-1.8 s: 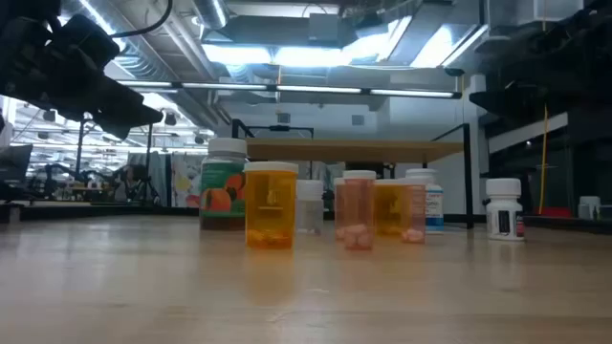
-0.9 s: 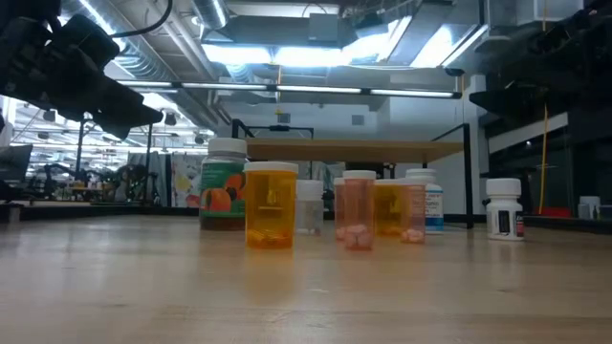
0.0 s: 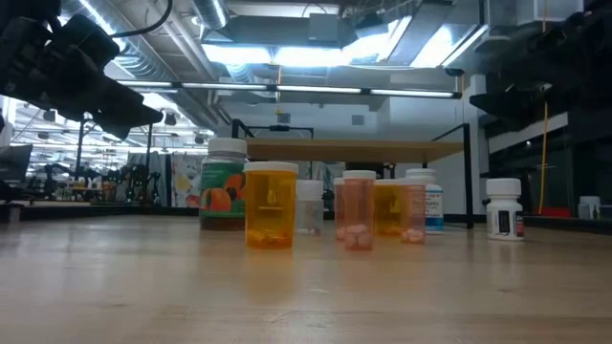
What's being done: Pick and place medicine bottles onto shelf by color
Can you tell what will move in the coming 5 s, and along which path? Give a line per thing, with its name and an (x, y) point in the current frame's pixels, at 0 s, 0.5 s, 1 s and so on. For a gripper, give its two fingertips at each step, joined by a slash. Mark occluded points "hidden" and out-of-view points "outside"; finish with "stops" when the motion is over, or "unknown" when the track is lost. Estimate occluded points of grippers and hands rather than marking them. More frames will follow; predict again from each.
small white medicine bottle: (505, 209) (505, 209) (505, 209) (505, 209) (505, 209) (505, 209) (505, 209) (505, 209) (511, 208) (540, 216) (562, 230)
robot's left gripper: (160, 117)/(144, 103) (162, 114)/(145, 103) (166, 100)/(151, 86) (172, 106)/(165, 93) (173, 108)/(168, 95) (173, 108)/(169, 96) (173, 109)/(169, 96) (173, 110)/(169, 98) stops
robot's right gripper: (498, 69)/(470, 102) (520, 25)/(480, 82) outside/(486, 26) outside (420, 7)/(414, 44) (420, 91)/(415, 110) (489, 156)/(480, 163) (502, 180)/(488, 178) (503, 197)/(494, 193) (473, 126)/(473, 126) (505, 133)/(500, 136)

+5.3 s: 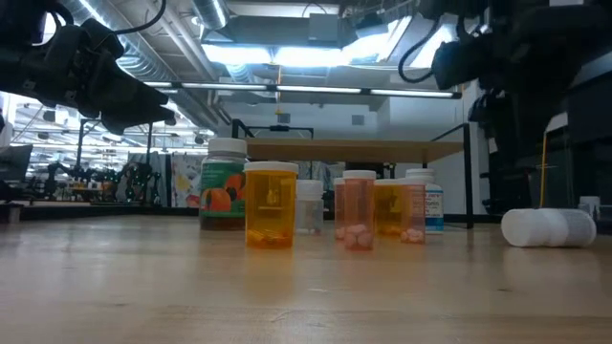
small white medicine bottle: (549, 228) (557, 228) (551, 228) (556, 228) (447, 93) (388, 62) (378, 102) (388, 126) (393, 133) stops
robot's right gripper: (528, 152)/(511, 166) (552, 207)/(512, 213) (551, 251)/(512, 246) (534, 243)/(515, 241) (421, 103)/(417, 100) (367, 56)/(375, 57) (360, 104)/(367, 107) (380, 120)/(389, 123) (378, 124)/(393, 128) (369, 66)/(381, 77) outside/(371, 7)

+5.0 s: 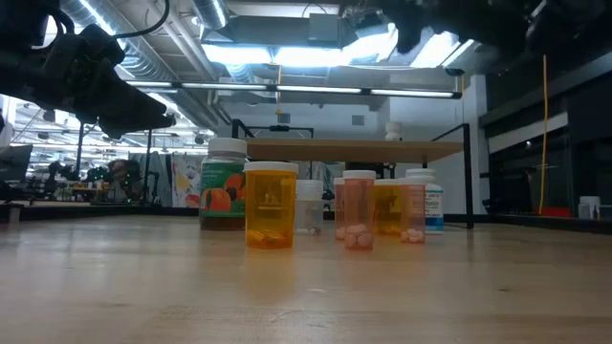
white bottle with blue label: (422, 202) (422, 202) (422, 202) (422, 202) (422, 202) (422, 202) (422, 202) (419, 191) (412, 161) (387, 129) (356, 97)
robot's right gripper: outside (406, 100)/(399, 113) (389, 89)/(383, 96) (440, 91)/(431, 99) (428, 97)/(424, 106) (427, 149)/(420, 148) (423, 170)/(419, 164) (422, 196)/(417, 189) (417, 173)/(415, 172) (349, 57)/(349, 59) (350, 92)/(354, 92)

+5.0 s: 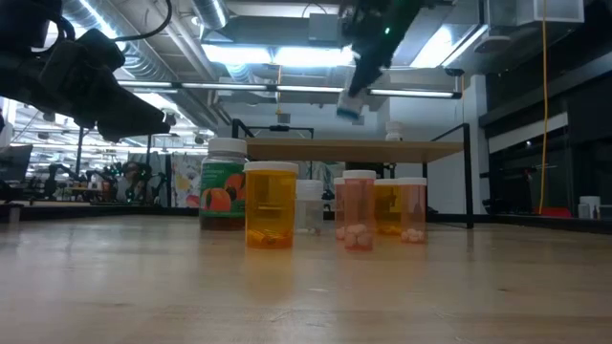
white bottle with blue label: (354, 95) (352, 127) (345, 130) stops
robot's right gripper: (350, 96)/(354, 96) (350, 122)/(353, 123) (339, 96)/(345, 97) outside/(353, 18) (439, 69)/(414, 94) (388, 84)/(371, 102) (417, 125)/(400, 130) (381, 118)/(379, 126) (384, 173)/(375, 171) (393, 198)/(385, 192) (391, 195)/(386, 192)

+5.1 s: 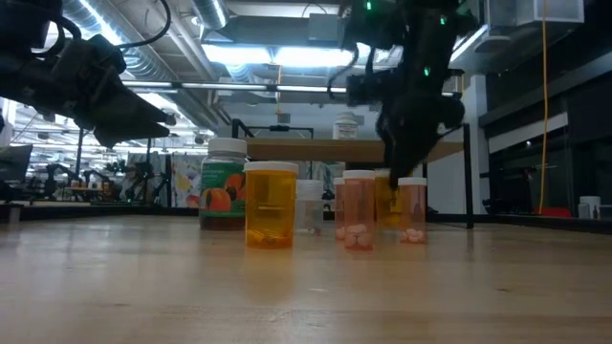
amber pill bottle: (391, 199) (399, 105) (413, 99) (425, 123) (424, 130) stops
robot's right gripper: (391, 188)/(386, 185) (395, 86)/(392, 83) (416, 94)/(417, 94) (420, 112)/(424, 116) (420, 124)/(424, 127) (421, 124)/(424, 127) (419, 123)/(424, 127) (405, 103)/(414, 109) (385, 25)/(386, 57) (366, 65)/(374, 89) (384, 105)/(380, 130)

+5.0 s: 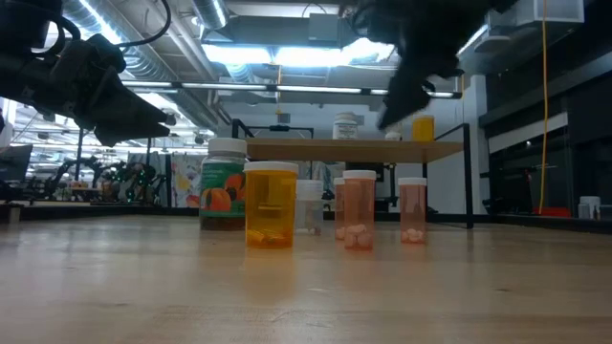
pink pill bottle: (412, 210) (412, 210) (412, 210) (413, 209) (381, 115) (376, 114) (374, 121) (372, 126) stops
robot's left gripper: (167, 130)/(165, 119) (167, 129)/(165, 120) (167, 129)/(165, 120) (167, 129)/(165, 120) (167, 129)/(165, 121) (167, 129)/(165, 121) (166, 133)/(163, 125) (166, 133)/(163, 125) (166, 133)/(163, 125) (166, 133)/(163, 125) (172, 109)/(172, 98)
robot's right gripper: (384, 105)/(380, 130) (411, 159)/(397, 167) (412, 195)/(404, 196) (408, 195)/(406, 196) (376, 104)/(376, 104) (386, 73)/(389, 70) (378, 118)/(383, 119) (364, 123)/(369, 125) (360, 118)/(367, 120) (333, 63)/(337, 75) (367, 56)/(365, 63)

